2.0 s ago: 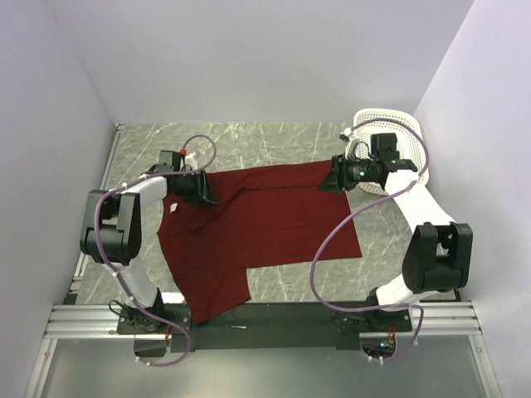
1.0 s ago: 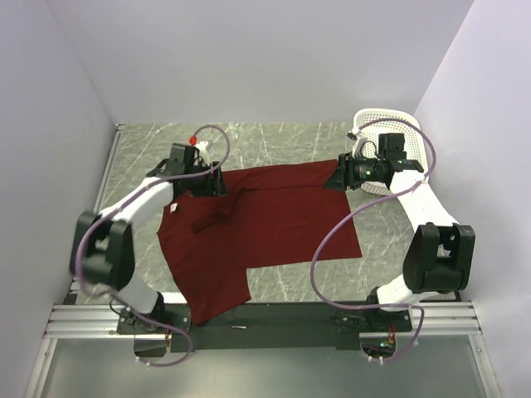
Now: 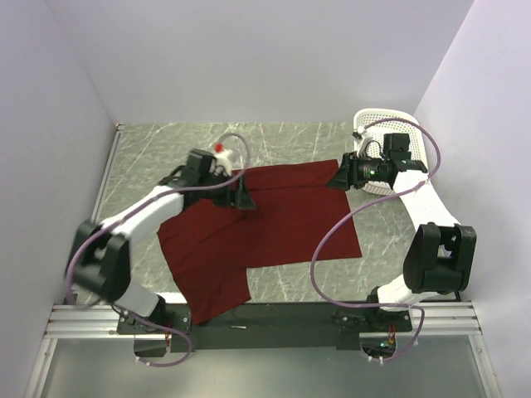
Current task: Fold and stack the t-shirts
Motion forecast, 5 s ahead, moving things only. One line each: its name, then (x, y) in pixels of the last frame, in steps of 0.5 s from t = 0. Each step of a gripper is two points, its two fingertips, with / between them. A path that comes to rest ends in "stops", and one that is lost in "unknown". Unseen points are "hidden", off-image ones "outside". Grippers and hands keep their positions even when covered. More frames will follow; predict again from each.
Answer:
dark red t-shirt: (250, 228) (250, 228) (250, 228) (250, 228) (250, 227) (251, 225) (251, 224) (251, 224) (251, 224) (252, 223) (255, 218)
robot's left gripper: (238, 204)/(253, 205) (163, 198)/(184, 183) (164, 223)/(184, 205) (163, 232)/(183, 217) (163, 232)/(183, 218) (165, 232)/(186, 219) (177, 232)/(195, 221) (164, 227)/(185, 215) (156, 225)/(179, 215) (156, 212)/(182, 217) (184, 219)/(200, 246)
robot's right gripper: (326, 184)/(334, 182) (309, 237)/(310, 221) (265, 314)/(254, 302) (249, 308)/(241, 296) (247, 301)/(245, 298) (246, 251)/(246, 251) (253, 244)/(255, 238) (248, 298)/(240, 287) (242, 294)/(235, 284) (234, 289)/(234, 289) (232, 256)/(232, 256)

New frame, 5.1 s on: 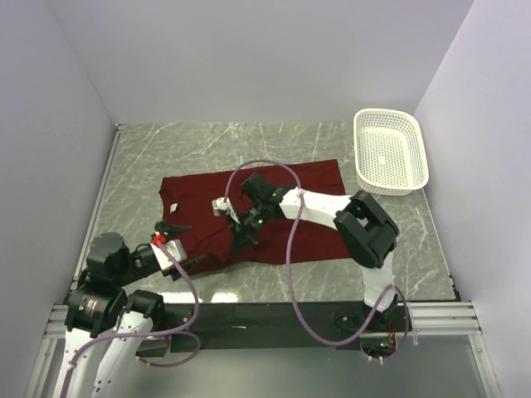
robot's left gripper: (192, 228)/(204, 254) (209, 244)/(210, 263) (215, 240)/(214, 252) (222, 246)/(221, 256) (222, 250)/(222, 250) (220, 252)/(220, 252) (218, 259)/(218, 259) (217, 259)/(217, 259) (217, 259)/(217, 259) (218, 255)/(218, 255) (217, 235)/(217, 235)
robot's right gripper: (231, 254)/(231, 254) (232, 248)/(232, 248) (232, 249)/(232, 249) (231, 248)/(231, 248) (231, 248)/(231, 248) (257, 238)/(256, 221) (338, 248)/(338, 228) (358, 261)/(355, 247) (357, 258)/(356, 252) (356, 245)/(356, 245) (350, 225)/(350, 225)

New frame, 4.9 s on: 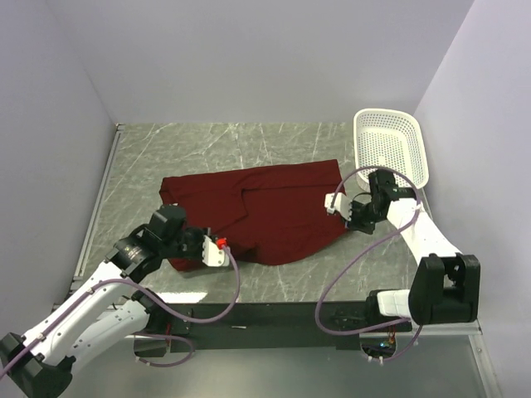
dark red t-shirt: (254, 215) (254, 210) (254, 208) (254, 206) (254, 204) (254, 203) (254, 202) stops
robot's left gripper: (219, 241)/(219, 241) (212, 221)/(212, 221) (213, 204)/(213, 204) (209, 198)/(209, 198) (203, 189)/(203, 189) (198, 178)/(198, 178) (198, 174)/(198, 174) (196, 169)/(196, 169) (194, 164)/(194, 164) stops
robot's right gripper: (351, 229)/(351, 229) (352, 214)/(352, 214) (350, 210)/(350, 210) (351, 208)/(351, 208) (351, 211)/(351, 211) (353, 213)/(353, 213) (353, 213)/(353, 213) (353, 208)/(353, 208) (351, 202)/(351, 202) stops

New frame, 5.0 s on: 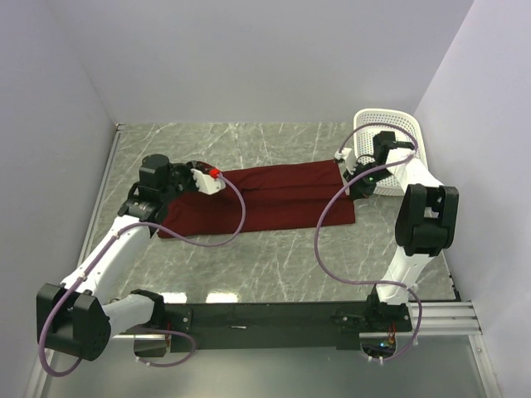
robot's left gripper: (196, 163)/(196, 163) (196, 158)/(196, 158) (195, 156)/(195, 156) (194, 156)/(194, 156) (192, 159)/(192, 159) (192, 159)/(192, 159) (192, 159)/(192, 159) (193, 161)/(193, 161) (195, 162)/(195, 162) (166, 135)/(190, 155) (153, 173)/(182, 170)
robot's right gripper: (351, 199)/(351, 199) (351, 195)/(351, 195) (350, 196)/(350, 196) (350, 194)/(350, 194) (349, 192)/(349, 192) (348, 192)/(348, 192) (345, 191)/(347, 189) (340, 188)/(345, 183) (339, 193)/(344, 187) (334, 196)/(338, 190) (258, 194)/(261, 188)

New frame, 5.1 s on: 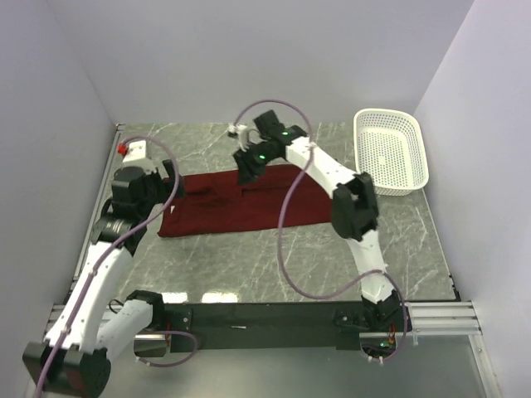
robot's left gripper: (152, 183)/(181, 177) (142, 196)/(171, 190) (143, 198)/(173, 193) (142, 198)/(172, 193) (143, 198)/(172, 193) (142, 198)/(172, 193) (142, 198)/(172, 193) (143, 198)/(173, 194) (166, 193)/(188, 182) (181, 179)/(191, 171) (186, 185)/(195, 178)
robot's right gripper: (239, 185)/(243, 180) (220, 181)/(227, 180) (220, 183)/(226, 182) (220, 183)/(224, 183) (222, 183)/(222, 183) (228, 175)/(228, 175) (235, 175)/(235, 175) (239, 179)/(242, 179) (248, 172)/(256, 166) (260, 198)/(264, 190) (265, 192)/(269, 184)

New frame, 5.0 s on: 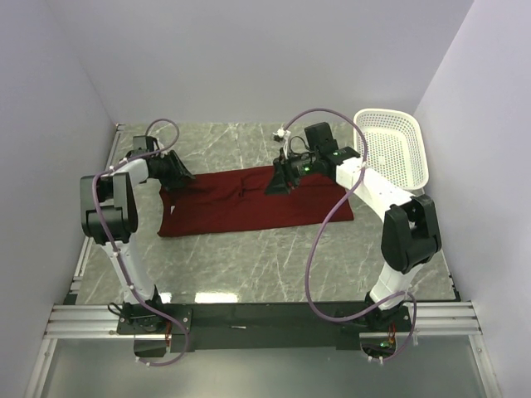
robot's left gripper: (185, 184)/(194, 178) (192, 182)/(197, 178) (195, 180)/(195, 180) (194, 174)/(194, 174) (193, 165)/(193, 165) (196, 166)/(196, 166) (194, 165)/(194, 165) (197, 182)/(197, 182) (207, 195)/(207, 195) (217, 214)/(219, 214) (209, 188)/(222, 189)
robot's right gripper: (264, 192)/(269, 185) (267, 189)/(271, 182) (271, 185)/(275, 178) (273, 184)/(277, 178) (275, 182)/(280, 175) (276, 182)/(280, 176) (276, 182)/(281, 176) (276, 183)/(280, 176) (273, 188)/(277, 182) stops

